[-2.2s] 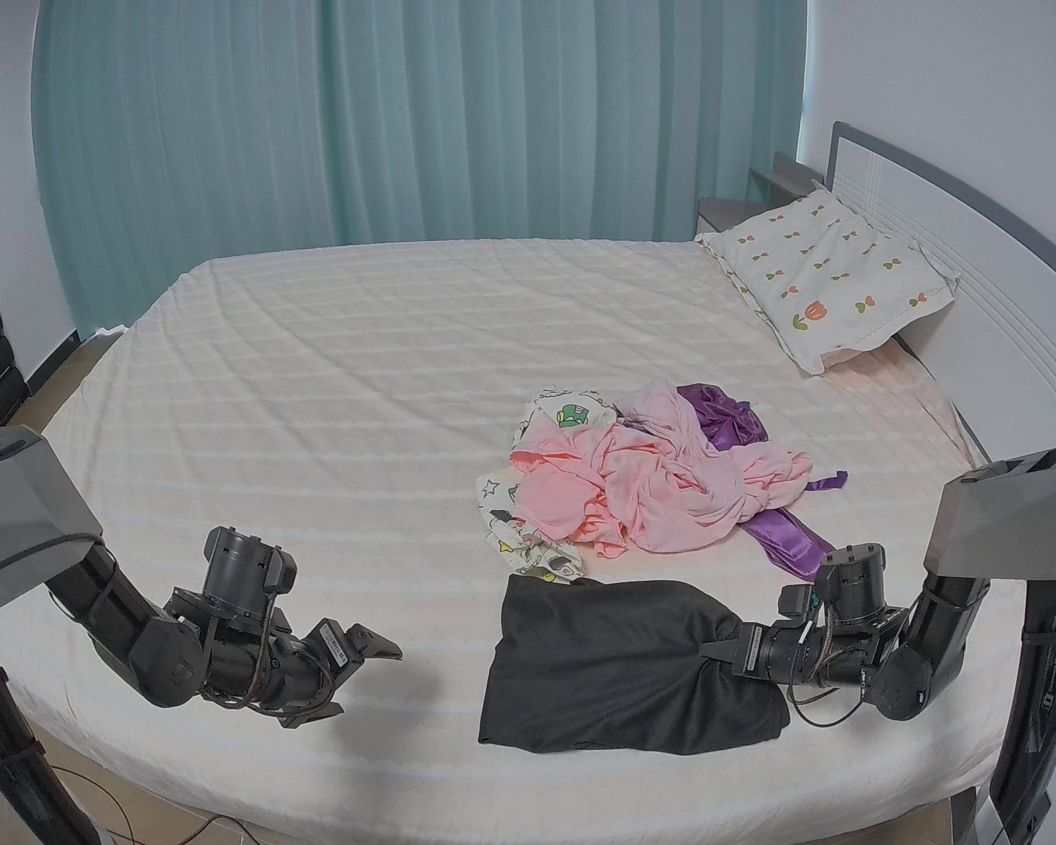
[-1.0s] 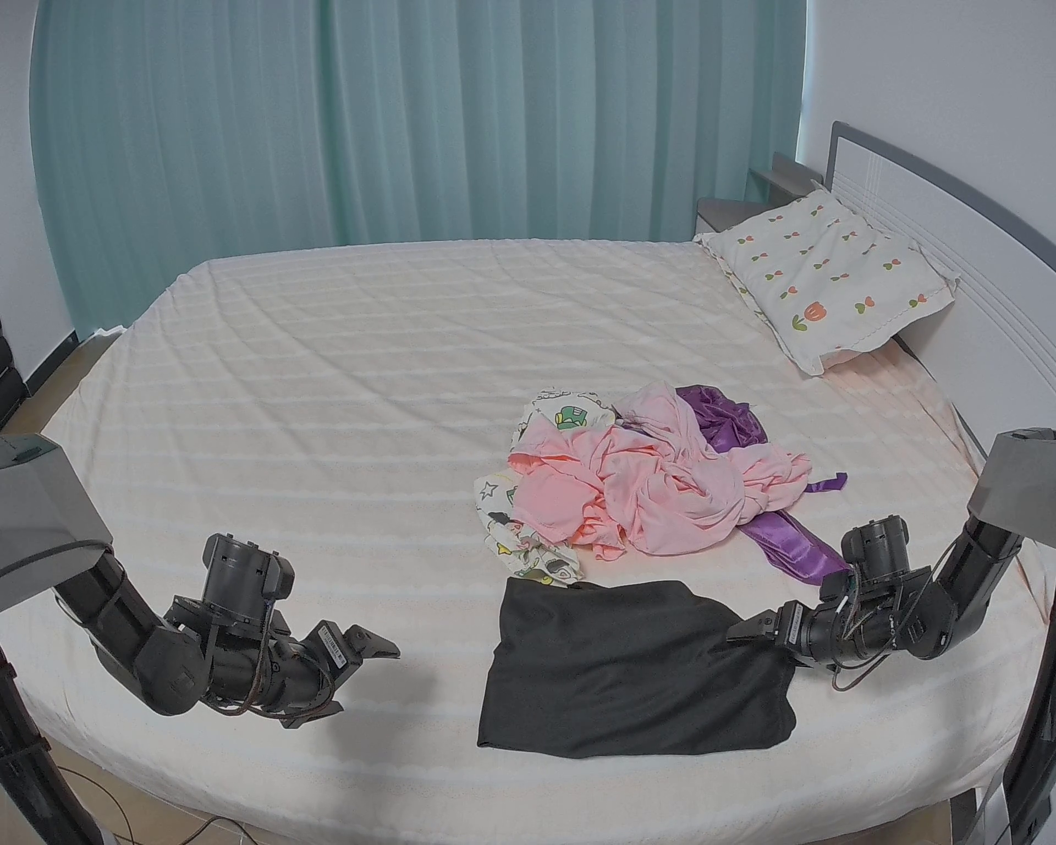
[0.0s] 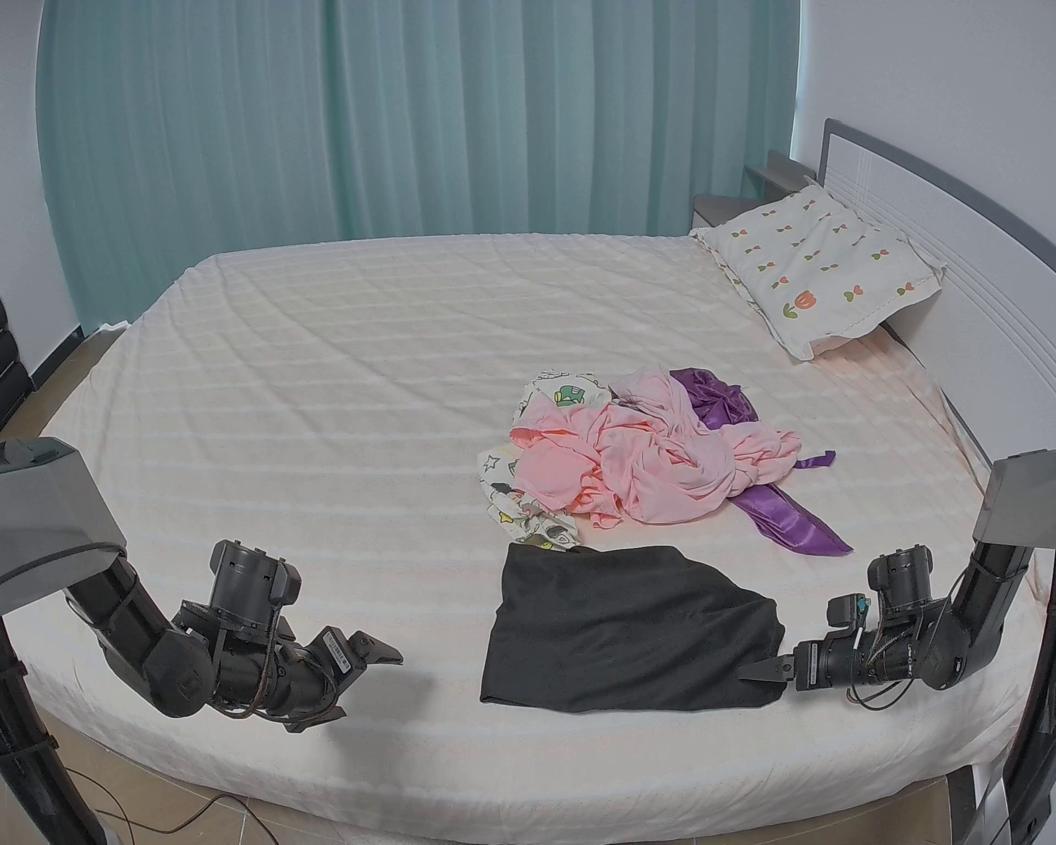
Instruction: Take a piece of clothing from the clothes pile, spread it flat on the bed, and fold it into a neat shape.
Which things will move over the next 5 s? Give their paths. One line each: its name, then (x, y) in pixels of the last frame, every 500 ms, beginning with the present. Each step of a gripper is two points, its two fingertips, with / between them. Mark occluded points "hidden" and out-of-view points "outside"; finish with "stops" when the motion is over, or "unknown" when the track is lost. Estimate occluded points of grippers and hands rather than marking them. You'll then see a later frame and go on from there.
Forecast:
black skirt: (625, 632) (625, 632) (626, 632) (626, 632) (627, 632) (631, 631) (637, 630) (637, 630) (637, 629) (636, 625) (631, 606)
robot's right gripper: (740, 670)/(785, 668) (765, 692)/(768, 692) (748, 695)/(793, 684) (756, 620)/(799, 642) (741, 579)/(783, 623) (757, 591)/(760, 595) (776, 566)/(778, 569) (784, 565)/(786, 568) (778, 570)/(791, 582) (764, 586)/(813, 605) (754, 640)/(803, 642)

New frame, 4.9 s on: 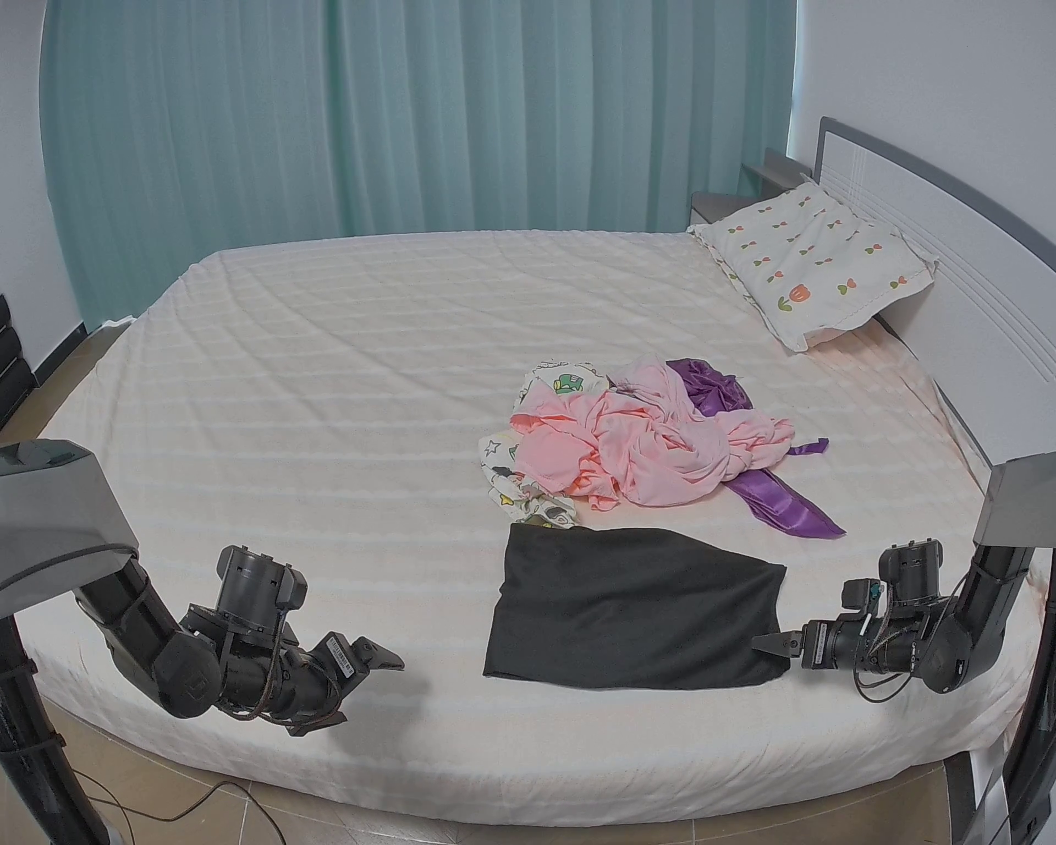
robot's left gripper: (346, 716)/(402, 665) (346, 716)/(402, 665) (346, 716)/(402, 665) (346, 716)/(402, 665) (342, 708)/(398, 656) (282, 635)/(345, 590) (114, 633)/(173, 624) (4, 650)/(72, 674) (13, 694)/(85, 716) (49, 703)/(125, 744) (50, 704)/(125, 744)
robot's right gripper: (755, 639)/(804, 642) (765, 645)/(783, 646) (778, 661)/(781, 660) (779, 666)/(793, 664) (782, 629)/(835, 623) (850, 545)/(902, 546) (938, 595)/(984, 583) (940, 749)/(992, 696) (961, 744)/(1017, 690) (984, 723)/(1040, 680) (1013, 694)/outside

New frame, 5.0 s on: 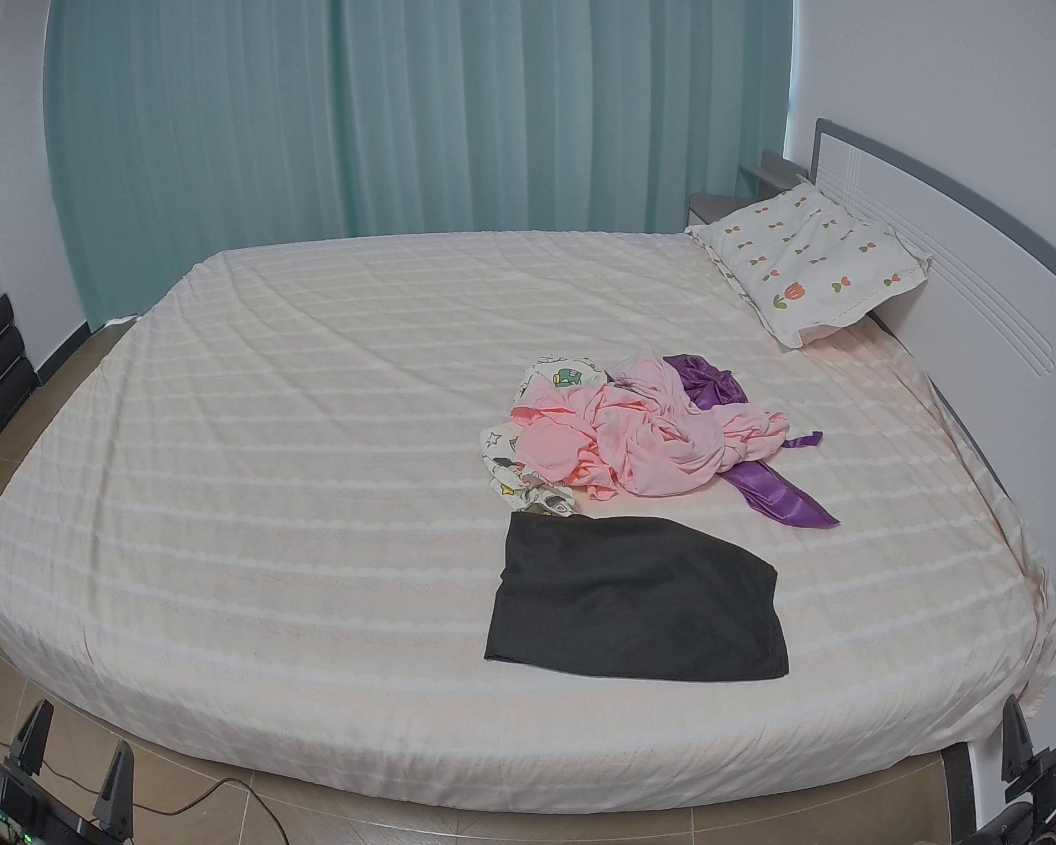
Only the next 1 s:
robot's right gripper: (1013, 694)/outside (990, 715)/(1052, 669) (990, 713)/(1048, 673)

